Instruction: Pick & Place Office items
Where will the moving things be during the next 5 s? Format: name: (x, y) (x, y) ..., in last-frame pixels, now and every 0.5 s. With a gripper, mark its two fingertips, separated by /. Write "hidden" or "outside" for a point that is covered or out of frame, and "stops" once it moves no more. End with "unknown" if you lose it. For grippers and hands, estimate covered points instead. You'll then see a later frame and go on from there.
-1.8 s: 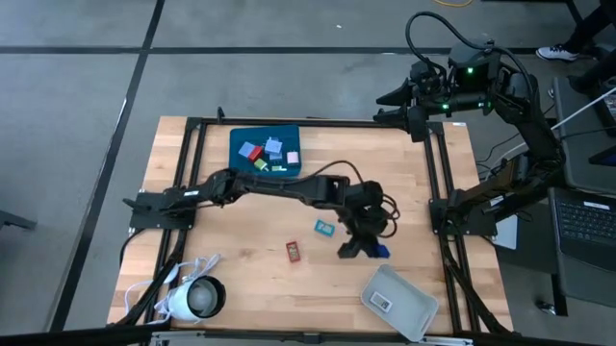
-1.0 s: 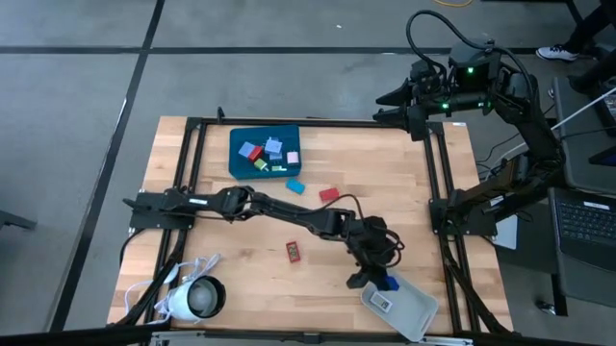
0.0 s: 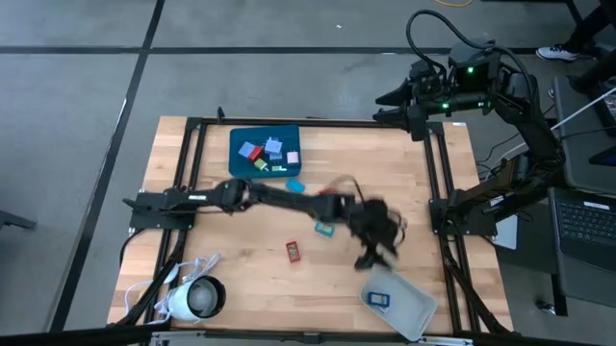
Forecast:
teal brick: (324, 228) (324, 228) (324, 228) (324, 228) (324, 229) (330, 231) (371, 224) (393, 264) (392, 278) (386, 283) (384, 281)
robot's left gripper: (397, 262)/(392, 273) (337, 167)/(333, 180) (326, 197)/(321, 208) (329, 217)/(324, 228) (328, 218)/(322, 231) (324, 228)/(321, 236) (370, 216)/(367, 224) (393, 258)/(388, 266) (395, 278)/(391, 285) (392, 281)/(386, 293) (398, 267)/(390, 282)

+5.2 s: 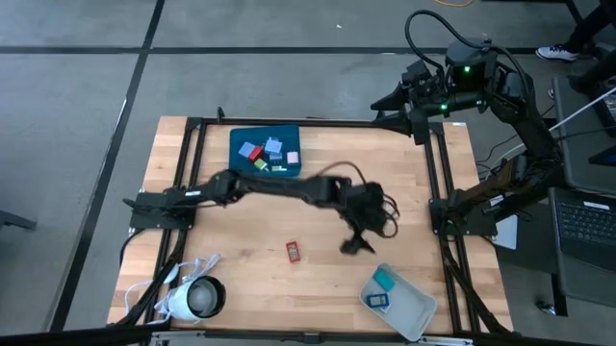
red brick: (294, 252) (294, 252) (294, 252) hidden hidden hidden hidden (379, 224) (382, 252) (382, 283) (381, 286)
robot's left gripper: (386, 242)/(377, 258) (321, 188)/(319, 207) (315, 230)/(302, 244) (296, 242)/(285, 254) (302, 247)/(290, 258) (293, 250)/(282, 259) (296, 249)/(292, 255) (359, 223)/(357, 230) (390, 256)/(387, 264) (384, 280)/(382, 287) (385, 282)/(381, 292)
robot's right gripper: (372, 124)/(371, 108) (372, 124)/(371, 108) (377, 136)/(371, 117) (379, 140)/(372, 123) (376, 135)/(371, 118) (374, 131)/(371, 114) (368, 128)/(365, 112) stops

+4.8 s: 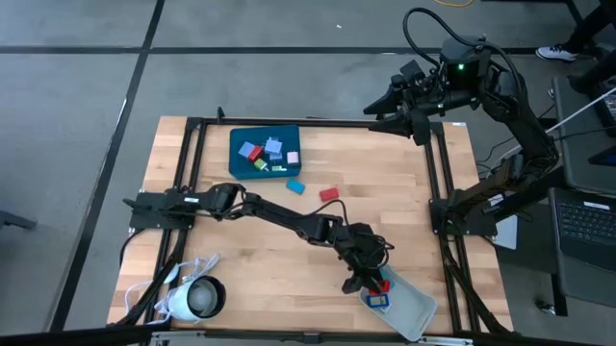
robot's left gripper: (384, 284)/(381, 291) (387, 280)/(381, 294) (393, 231)/(388, 246) (331, 133)/(333, 148) (242, 81)/(252, 95) (243, 94)/(252, 110) (253, 121)/(262, 135) (250, 143)/(258, 152) (249, 141)/(258, 150) stops
robot's right gripper: (368, 128)/(364, 112) (368, 128)/(364, 112) (371, 115)/(362, 96) (377, 100)/(370, 79) (341, 136)/(342, 118) (323, 169)/(322, 152) (325, 182)/(323, 166) (327, 183)/(325, 167) (333, 199)/(330, 183) (333, 202)/(331, 187) (331, 199)/(330, 189)

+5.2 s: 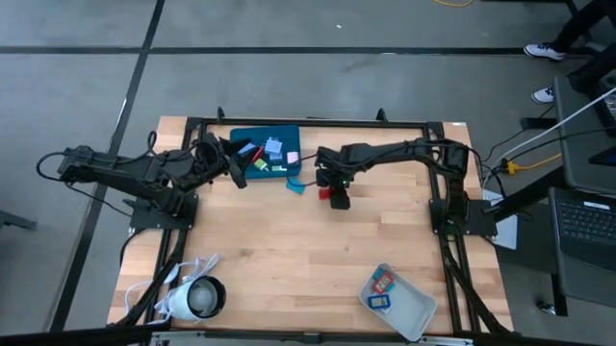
red brick: (328, 193) (323, 202) (328, 227) (343, 251) (365, 265) (390, 284) (396, 291) (409, 304) stops
robot's left gripper: (251, 138)/(259, 146) (252, 137)/(260, 145) (253, 137)/(260, 146) (254, 140)/(261, 149) (251, 137)/(257, 146) (247, 134)/(254, 142) (247, 134)/(254, 142) (248, 137)/(255, 145) (247, 136)/(253, 145) (235, 131)/(241, 140) (237, 133)/(243, 143)
robot's right gripper: (331, 198)/(330, 191) (314, 193)/(315, 187) (336, 228)/(333, 222) (346, 262)/(344, 255) (370, 269)/(370, 261) (399, 288)/(398, 280) (402, 296)/(401, 287) (396, 302)/(394, 286) (340, 222)/(340, 220) (297, 191)/(297, 191) (287, 187)/(292, 180)

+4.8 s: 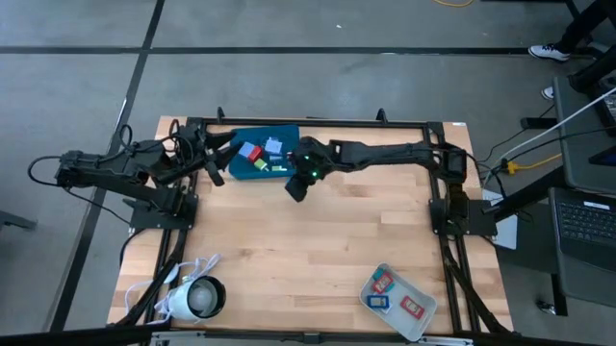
robot's right gripper: (286, 189)/(288, 186) (290, 182)/(299, 174) (296, 191)/(304, 182) (292, 192)/(299, 183) (292, 197)/(298, 188) (282, 191)/(288, 182) (290, 194)/(298, 183) (291, 194)/(299, 184) (295, 191)/(299, 186) (293, 206)/(297, 201) (301, 232)/(303, 227)

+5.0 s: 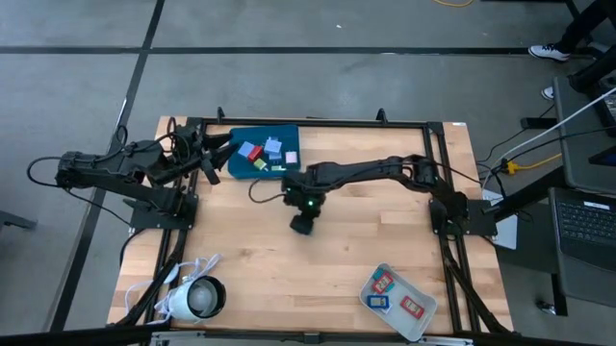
red brick: (412, 307) (412, 307) (412, 307) (412, 307) (412, 307) (412, 307) (412, 307) (412, 307) (413, 306) (409, 295) (406, 294)
teal brick: hidden (310, 233) (323, 232) (335, 229) (340, 231) (344, 235) (360, 268) (376, 302) (383, 293) (379, 284) (373, 288)
grey plastic tray: (398, 302) (398, 302) (398, 302) (398, 302) (398, 302) (398, 302) (398, 302) (398, 302) (400, 300) (396, 289) (393, 292)
robot's left gripper: (234, 135)/(239, 143) (234, 135)/(239, 144) (234, 135)/(239, 144) (234, 144)/(237, 155) (234, 167)/(234, 174) (242, 185)/(242, 190) (244, 188)/(244, 193) (244, 190)/(244, 195) (245, 190)/(244, 195) (247, 195)/(247, 200) (247, 199)/(247, 206)
robot's right gripper: (301, 232)/(303, 227) (311, 237)/(312, 230) (322, 234)/(323, 226) (338, 234)/(340, 226) (337, 234)/(340, 226) (342, 239)/(344, 231) (375, 284)/(377, 275) (384, 304)/(386, 296) (386, 298)/(390, 287) (372, 292)/(381, 278) (354, 291)/(354, 272)

